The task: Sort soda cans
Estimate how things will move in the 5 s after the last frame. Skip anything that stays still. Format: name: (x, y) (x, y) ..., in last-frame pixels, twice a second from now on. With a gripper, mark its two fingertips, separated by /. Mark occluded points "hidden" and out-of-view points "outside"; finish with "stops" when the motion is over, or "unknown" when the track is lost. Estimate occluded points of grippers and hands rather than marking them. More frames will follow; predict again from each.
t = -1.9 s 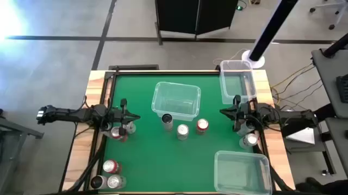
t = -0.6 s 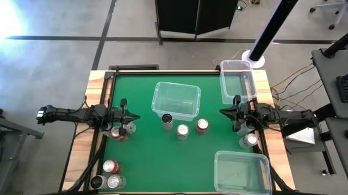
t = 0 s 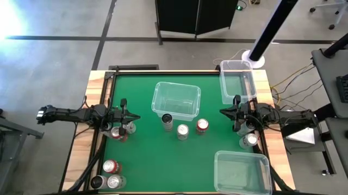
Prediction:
left gripper: (140, 116)/(140, 118) (140, 116)/(140, 118) (140, 116)/(140, 118) (140, 116)/(140, 118) (133, 108)/(133, 109) (128, 103)/(128, 105) (131, 112)/(131, 113) (137, 106)/(138, 110) (148, 109)/(148, 118) (159, 114)/(160, 124) (161, 114)/(163, 124)
right gripper: (219, 111)/(219, 112) (219, 111)/(219, 112) (219, 111)/(219, 112) (219, 111)/(219, 112) (219, 111)/(219, 112) (219, 111)/(219, 112) (219, 111)/(219, 112) (223, 106)/(223, 108) (227, 105)/(227, 107) (219, 112)/(221, 118) (205, 113)/(207, 124)

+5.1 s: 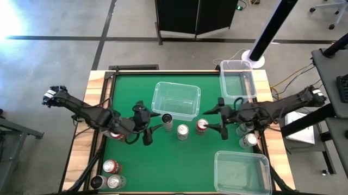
clear plastic bin: (176, 101) (176, 101) (176, 101) (178, 97) (181, 93) (187, 88) (184, 89) (181, 90) stops
left gripper: (161, 114)/(163, 125) (158, 122)/(160, 132) (150, 119)/(152, 128) (151, 119)/(154, 129) (153, 120)/(155, 129) (154, 120)/(156, 129) (154, 120)/(157, 129) (153, 118)/(156, 127) (151, 115)/(156, 124) stops
right gripper: (203, 113)/(204, 125) (185, 113)/(185, 125) (177, 106)/(177, 116) (181, 104)/(180, 109) (181, 100)/(181, 102) (177, 92)/(177, 94) (182, 81)/(180, 88) (190, 77)/(188, 86) (192, 79)/(191, 84) (193, 83)/(193, 85) (195, 84)/(195, 87)

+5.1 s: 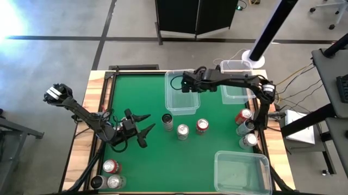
clear plastic bin: (238, 82) (238, 82) (238, 82) (237, 82) (236, 83) (231, 89) (227, 94) stops
right gripper: (195, 84)/(195, 87) (197, 87)/(197, 89) (210, 80)/(209, 88) (216, 81)/(215, 87) (219, 84)/(219, 87) (215, 89)/(215, 92) (210, 94)/(210, 97) (208, 95)/(208, 98) (207, 91)/(207, 98) (209, 91)/(206, 101) (209, 97)/(204, 106)

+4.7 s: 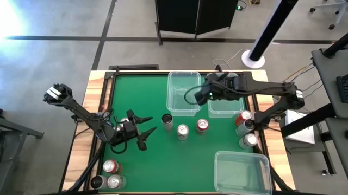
clear plastic bin: (242, 173) (242, 173) (242, 173) (242, 173) (242, 173) (242, 173) (242, 173) (242, 173) (240, 174) (236, 172) (216, 164)
left gripper: (153, 117)/(157, 127) (153, 117)/(157, 127) (153, 117)/(157, 127) (154, 119)/(157, 129) (157, 127)/(158, 138) (164, 122)/(165, 133) (170, 118)/(171, 129) (177, 121)/(177, 132) (181, 122)/(181, 133) (177, 120)/(179, 131) (167, 123)/(169, 135)
right gripper: (209, 92)/(206, 102) (208, 100)/(203, 109) (206, 107)/(201, 116) (203, 119)/(197, 128) (207, 143)/(203, 154) (226, 144)/(221, 152) (229, 148)/(226, 154) (226, 151)/(224, 155) (222, 152)/(221, 155) (214, 150)/(213, 152) (200, 139)/(198, 141)

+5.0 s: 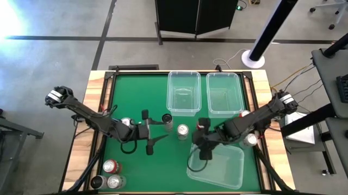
clear plastic bin: (216, 164) (216, 164) (208, 157) (200, 149) (200, 149) (200, 149) (200, 148) (200, 147) (197, 141) (195, 137) (194, 128)
red soda can: (202, 127) (202, 127) (201, 126) (200, 126) (200, 126) (198, 124) (191, 121) (181, 120) stops
left gripper: (167, 123)/(169, 135) (167, 128)/(169, 141) (165, 134)/(166, 146) (164, 139)/(163, 152) (180, 153)/(176, 162) (184, 157)/(181, 163) (185, 158)/(183, 161) (184, 157)/(182, 159) (181, 150)/(180, 153) (178, 147)/(176, 149) (174, 141)/(173, 143)
right gripper: (200, 139)/(198, 141) (206, 139)/(204, 148) (198, 142)/(197, 152) (190, 145)/(190, 155) (212, 146)/(210, 157) (216, 145)/(215, 157) (217, 140)/(217, 153) (218, 135)/(217, 147) (218, 138)/(218, 151) (220, 138)/(219, 151) (222, 135)/(221, 148)

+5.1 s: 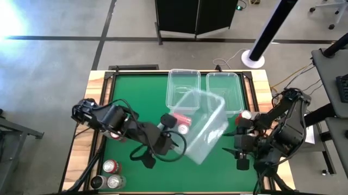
clear plastic bin: (194, 126) (165, 88) (140, 73) (139, 83) (141, 90) (141, 93) (141, 95) stops
silver soda can: (183, 132) (183, 132) (183, 132) (183, 132) (183, 132) (183, 132) (183, 132) (182, 132) (181, 133) (176, 135) (169, 137)
left gripper: (173, 139)/(172, 141) (156, 109)/(156, 111) (140, 95)/(140, 97) (141, 101)/(141, 103) (144, 105)/(144, 107) (144, 108)/(144, 110) (145, 110)/(145, 113) (144, 107)/(145, 115) (143, 102)/(144, 112) (146, 100)/(147, 111) (149, 102)/(148, 113)
right gripper: (222, 135)/(222, 148) (219, 138)/(218, 151) (215, 142)/(214, 155) (213, 140)/(212, 152) (208, 133)/(206, 145) (200, 125)/(198, 136) (193, 119)/(190, 128) (189, 120)/(187, 130) (187, 124)/(185, 133) (182, 130)/(180, 139) (177, 133)/(176, 142)

